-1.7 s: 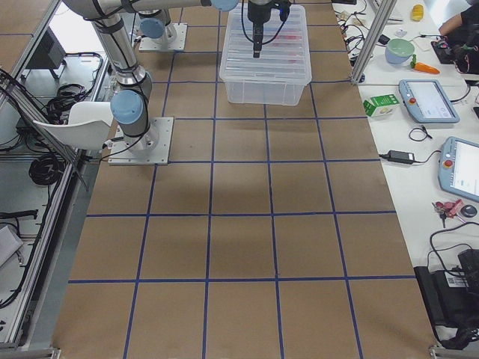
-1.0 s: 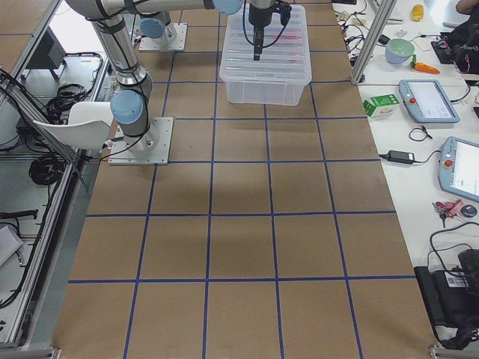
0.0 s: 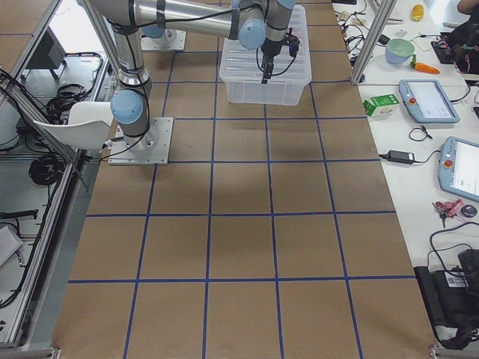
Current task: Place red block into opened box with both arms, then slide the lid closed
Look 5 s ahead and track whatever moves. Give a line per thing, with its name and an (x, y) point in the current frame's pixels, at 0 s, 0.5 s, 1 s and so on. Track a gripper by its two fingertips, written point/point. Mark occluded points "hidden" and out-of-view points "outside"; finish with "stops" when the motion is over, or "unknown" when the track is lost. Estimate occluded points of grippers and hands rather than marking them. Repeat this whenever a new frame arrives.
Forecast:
clear plastic box lid: (266, 42) (266, 42) (266, 43) (266, 45) (267, 47) (267, 53) (267, 59) (267, 63) (267, 67) stops
robot's right gripper: (264, 68)/(264, 83) (265, 74)/(265, 88) (265, 77)/(265, 92) (264, 79)/(266, 94) (265, 85)/(269, 99) (267, 91)/(271, 106) (267, 99)/(273, 114) (268, 104)/(275, 120) (268, 111)/(275, 127) stops

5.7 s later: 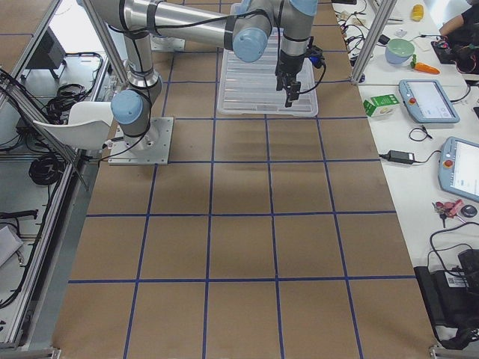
robot's left gripper: outside outside outside outside/(269, 1) (264, 5)/(272, 11) (264, 14)/(271, 19) (265, 19)/(268, 21) (267, 11)/(269, 13) outside outside (264, 12)/(264, 15)

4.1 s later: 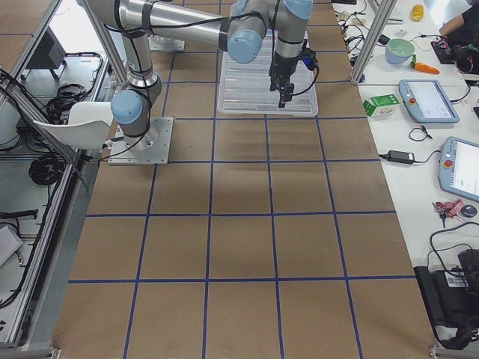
robot's left gripper: outside (266, 1)/(267, 4) (263, 16)/(264, 19) (261, 26)/(261, 29) (258, 31)/(258, 34) (256, 33)/(256, 36) (258, 28)/(259, 35) (260, 10)/(261, 19) outside outside outside
robot's right gripper: (273, 92)/(281, 107) (273, 90)/(281, 106) (273, 90)/(281, 106) (273, 91)/(281, 106) (273, 91)/(281, 106) (272, 91)/(280, 107) (271, 92)/(279, 108) (271, 93)/(279, 109) (272, 103)/(278, 119) (268, 116)/(271, 134) (267, 120)/(268, 138)

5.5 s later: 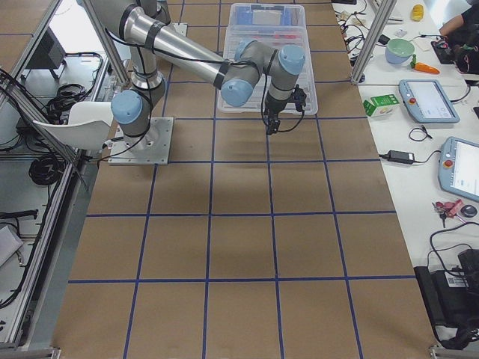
clear plastic box lid: (267, 68) (267, 61) (267, 53) (266, 48) (265, 44) stops
robot's right gripper: (266, 115)/(268, 134) (268, 108)/(272, 126) (269, 96)/(273, 112) (268, 87)/(271, 103) (266, 83)/(269, 98) (268, 80)/(271, 95) (267, 64)/(270, 80) (254, 55)/(256, 71) (251, 53)/(252, 68) stops

